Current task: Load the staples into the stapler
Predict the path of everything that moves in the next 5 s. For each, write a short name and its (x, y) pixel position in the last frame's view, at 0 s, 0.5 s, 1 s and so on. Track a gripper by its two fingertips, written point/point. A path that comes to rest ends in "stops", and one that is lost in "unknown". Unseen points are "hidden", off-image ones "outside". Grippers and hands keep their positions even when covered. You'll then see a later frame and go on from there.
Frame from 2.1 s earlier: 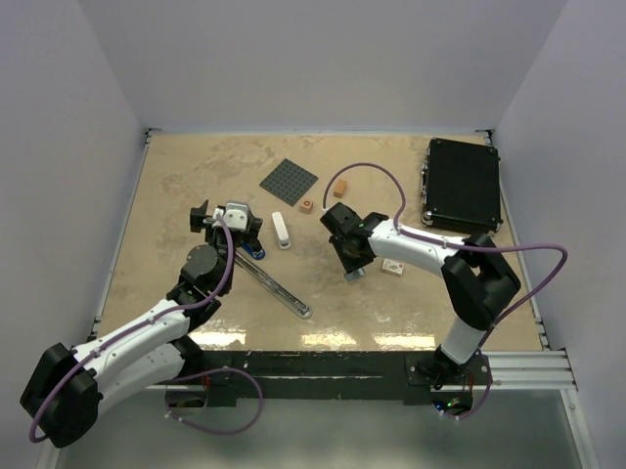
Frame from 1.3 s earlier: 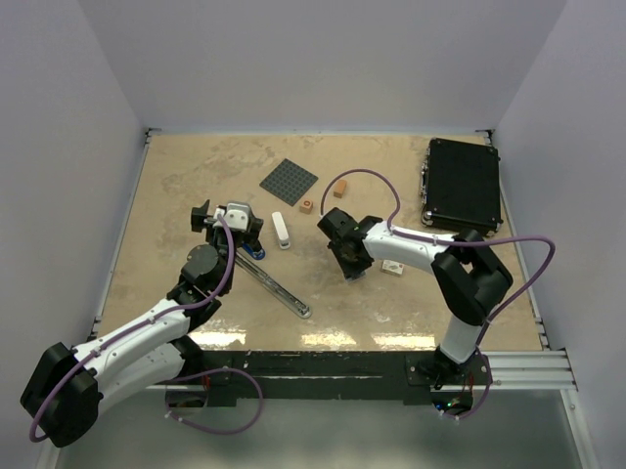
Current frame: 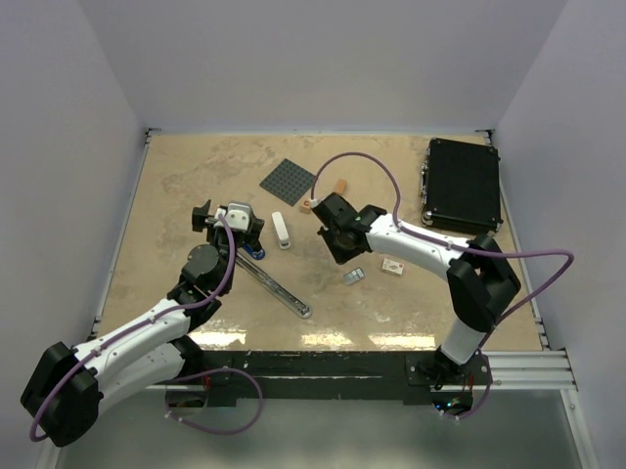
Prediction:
robot's left gripper: (211, 200)/(249, 207) (210, 199)/(249, 207) (210, 199)/(249, 207) (209, 199)/(248, 206) (209, 199)/(248, 206) (199, 199)/(239, 203) (191, 200)/(230, 201) stops
robot's right gripper: (340, 259)/(343, 258) (325, 263)/(328, 261) (321, 267)/(331, 261) (324, 267)/(332, 262) (325, 265)/(328, 263) (304, 260)/(306, 257) (290, 285)/(292, 282) (283, 291)/(286, 288) stops

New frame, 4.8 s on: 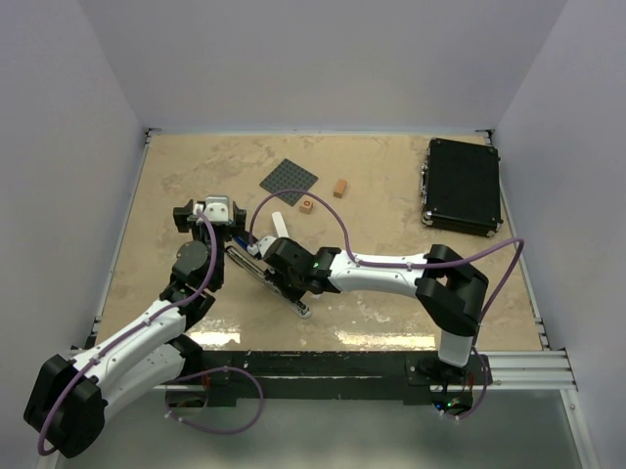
robot's right gripper: (286, 293)/(288, 291) (285, 294)/(288, 291) (284, 298)/(291, 289) (277, 287)/(285, 278) (277, 288)/(285, 280) (280, 283)/(287, 276) (279, 282)/(286, 275) (278, 283)/(285, 276) (281, 289)/(288, 282) (291, 294)/(298, 287) (301, 298)/(307, 291)

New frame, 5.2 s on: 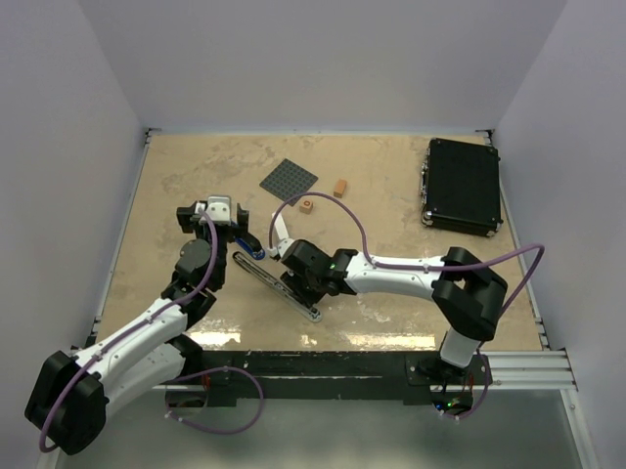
grey and black stapler: (277, 286) (277, 286) (277, 286) (280, 285) (285, 282) (283, 280) (283, 280) (277, 278) (271, 275) stops
robot's left gripper: (198, 201)/(237, 203) (205, 206)/(243, 208) (183, 233)/(214, 221) (193, 256)/(221, 240) (220, 255)/(245, 244) (232, 254)/(253, 243) (239, 255)/(252, 247) (240, 245)/(246, 242) (223, 236)/(232, 234) stops
robot's right gripper: (303, 299)/(309, 292) (304, 298)/(311, 289) (263, 283)/(273, 270) (263, 278)/(268, 271) (269, 272)/(274, 266) (267, 272)/(272, 266) (266, 272)/(270, 266) (265, 274)/(271, 264) (292, 288)/(303, 272) (302, 297)/(311, 285) (296, 295)/(303, 285)

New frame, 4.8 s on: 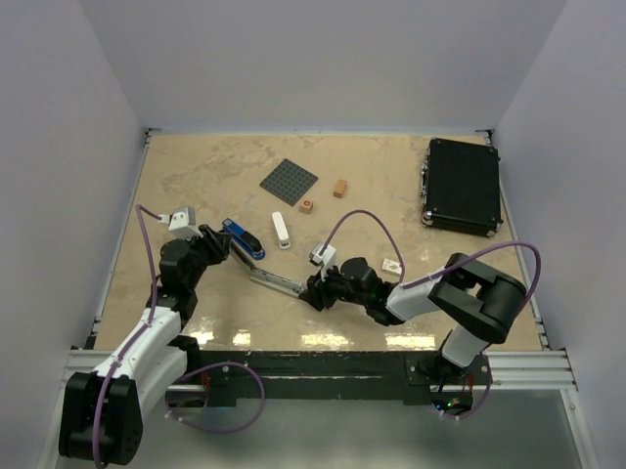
grey and black stapler: (266, 274) (266, 274) (269, 274) (273, 276) (277, 278) (278, 278) (278, 276) stops
robot's left gripper: (220, 236)/(229, 234) (220, 236)/(229, 234) (226, 234)/(236, 233) (244, 232)/(254, 234) (261, 237)/(272, 241) (272, 241)/(284, 247) (280, 248)/(297, 258) (277, 245)/(303, 256) (269, 246)/(299, 255) (229, 244)/(263, 242) (188, 234)/(226, 227)
robot's right gripper: (299, 295)/(306, 285) (295, 293)/(300, 285) (294, 291)/(296, 287) (295, 290)/(297, 286) (295, 290)/(297, 286) (294, 287)/(297, 284) (292, 285)/(295, 281) (291, 277)/(294, 273) (292, 277)/(296, 272) (294, 270)/(302, 260) (293, 271)/(298, 266)

